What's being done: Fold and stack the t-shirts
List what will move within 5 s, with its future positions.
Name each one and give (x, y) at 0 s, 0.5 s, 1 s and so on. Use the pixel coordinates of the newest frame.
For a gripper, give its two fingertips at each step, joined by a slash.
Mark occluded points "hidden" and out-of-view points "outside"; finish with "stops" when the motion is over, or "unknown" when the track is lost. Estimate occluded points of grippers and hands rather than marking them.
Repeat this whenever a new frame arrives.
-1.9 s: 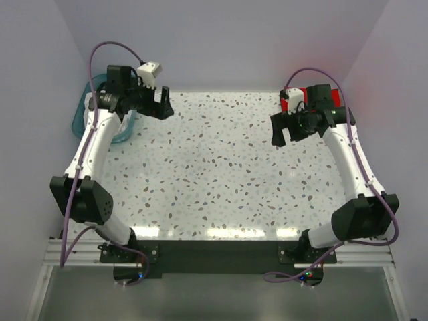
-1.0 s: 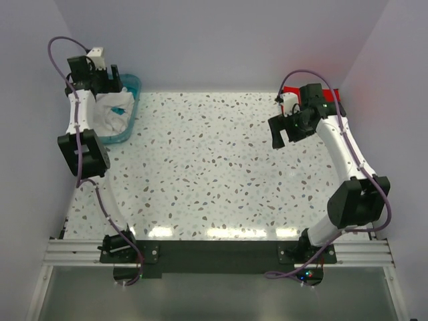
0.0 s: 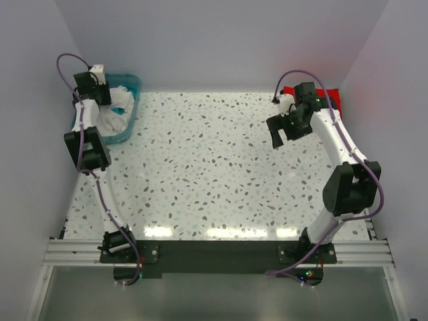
white t-shirt: (111, 114) (125, 102) (138, 91) (156, 89) (165, 127) (174, 166) (179, 186) (179, 186) (204, 176) (229, 167) (219, 176)
robot's left gripper: (103, 99)/(110, 99) (105, 86)/(105, 86) (95, 26)/(95, 26) (146, 17)/(146, 17) (139, 56)/(144, 66) (137, 107)/(148, 114) (157, 181)/(164, 197) (161, 193)/(164, 203) (182, 143)/(182, 143) (161, 163)/(161, 163) (159, 150)/(163, 160)
robot's right gripper: (274, 147)/(293, 139) (275, 147)/(294, 139) (277, 142)/(297, 133) (281, 140)/(301, 133) (279, 139)/(298, 132) (261, 154)/(276, 147) (231, 166)/(242, 158) (231, 168)/(231, 168) (276, 138)/(276, 138) (300, 189)/(300, 189) (283, 167)/(293, 160)

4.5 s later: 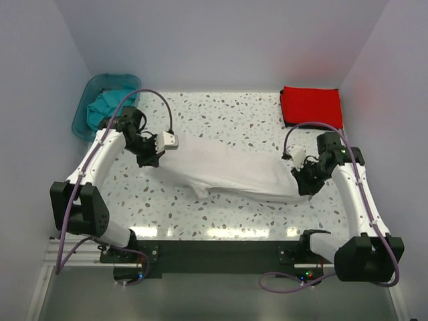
white t-shirt: (226, 169) (218, 177) (211, 184) (204, 191) (204, 180) (214, 186) (225, 199) stops
robot's left gripper: (159, 166)/(159, 166) (159, 147)/(164, 157) (165, 145)/(172, 150) (172, 142)/(175, 143) (173, 130)/(173, 130) (147, 190)/(150, 198) (164, 153)/(168, 159) (169, 157)/(175, 162) (170, 157)/(176, 162) stops
robot's right gripper: (300, 192)/(301, 192) (281, 165)/(291, 159) (254, 170)/(264, 165) (254, 180)/(257, 179) (271, 151)/(271, 151) (283, 213)/(288, 199) (288, 191)/(294, 185) (281, 195)/(288, 189) (274, 194)/(280, 187) (274, 198)/(279, 192) (278, 197)/(278, 197)

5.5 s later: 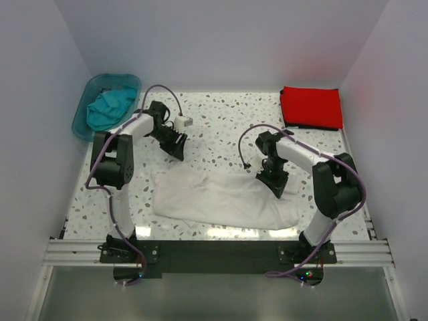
white t-shirt: (225, 199) (225, 199) (222, 189) (223, 132) (225, 110) (226, 121) (228, 164) (220, 200) (218, 190) (217, 186) (219, 190)
robot's left gripper: (178, 155)/(184, 160) (180, 160)/(183, 163) (177, 145)/(177, 145) (151, 68)/(151, 68) (115, 27)/(115, 27) (51, 51)/(51, 51) (101, 65)/(101, 65) (160, 131)/(160, 131) (165, 115)/(165, 115) (165, 122)/(165, 122) (171, 136)/(171, 136)
robot's right gripper: (278, 197)/(278, 197) (279, 196)/(279, 196) (286, 178)/(286, 178) (306, 110)/(306, 110) (340, 56)/(340, 56) (399, 60)/(399, 60) (337, 81)/(337, 81) (283, 135)/(283, 135) (273, 129)/(273, 128) (273, 128)/(273, 127) (280, 129)/(280, 129)

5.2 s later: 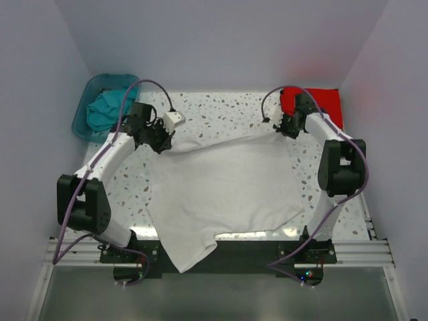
white t-shirt: (219, 192) (220, 195) (221, 197) (221, 199) (221, 199) (221, 199) (221, 199) (221, 199) (221, 199) (221, 194) (220, 177)
robot's left gripper: (171, 147)/(171, 147) (175, 179)/(175, 179) (174, 172)/(174, 172) (171, 177)/(171, 177) (170, 172)/(170, 172) (170, 178)/(170, 178) (180, 169)/(181, 176) (189, 169)/(191, 172) (198, 176)/(198, 180) (164, 166)/(166, 169) (166, 136)/(169, 139)
robot's right gripper: (284, 134)/(284, 134) (284, 147)/(284, 147) (287, 144)/(287, 144) (290, 157)/(290, 157) (292, 156)/(292, 156) (292, 164)/(292, 163) (294, 150)/(296, 142) (286, 155)/(287, 154) (288, 158)/(288, 157) (282, 165)/(283, 164) (278, 146)/(281, 143)

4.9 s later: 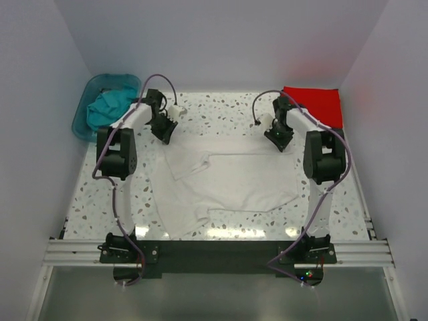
white t-shirt: (220, 179) (218, 172) (218, 172) (218, 172) (218, 172) (218, 172) (218, 172) (219, 173) (222, 168) (223, 162) (223, 160)
robot's left gripper: (167, 142)/(169, 144) (164, 141)/(168, 147) (166, 176)/(169, 184) (166, 176)/(167, 184) (166, 190)/(166, 201) (170, 217)/(165, 229) (172, 218)/(168, 229) (172, 222)/(172, 222) (173, 184)/(173, 184) (171, 154)/(171, 154) (172, 145)/(172, 145)
robot's right gripper: (281, 151)/(283, 149) (281, 160)/(284, 154) (278, 186)/(280, 179) (288, 198)/(288, 197) (293, 202)/(294, 194) (286, 208)/(287, 200) (289, 207)/(290, 203) (290, 205)/(290, 205) (291, 194)/(291, 194) (288, 169)/(288, 169) (288, 163)/(288, 163)

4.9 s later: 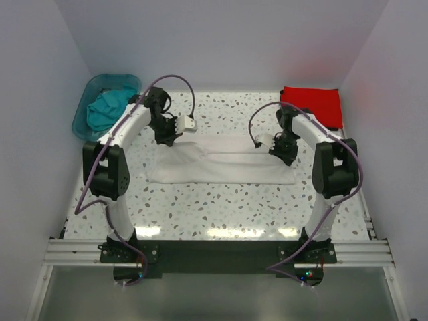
white t-shirt: (223, 160) (223, 159) (223, 159) (223, 159) (223, 159) (226, 162) (228, 157) (231, 166) (223, 162) (218, 155) (217, 152)
robot's left gripper: (172, 145)/(172, 145) (174, 145)/(174, 145) (174, 143)/(174, 144) (165, 132)/(168, 139) (170, 162)/(174, 166) (173, 133)/(177, 136) (180, 105)/(191, 115) (186, 120)/(194, 126) (198, 137)/(204, 141) (191, 118)/(204, 128) (174, 98)/(188, 121)
robot's right gripper: (288, 164)/(288, 164) (287, 161)/(287, 161) (287, 165)/(288, 162) (289, 153)/(292, 149) (286, 168)/(288, 165) (274, 196)/(276, 191) (274, 177)/(275, 176) (271, 198)/(271, 197) (242, 198)/(243, 195) (242, 161)/(243, 159) (239, 142)/(248, 121)

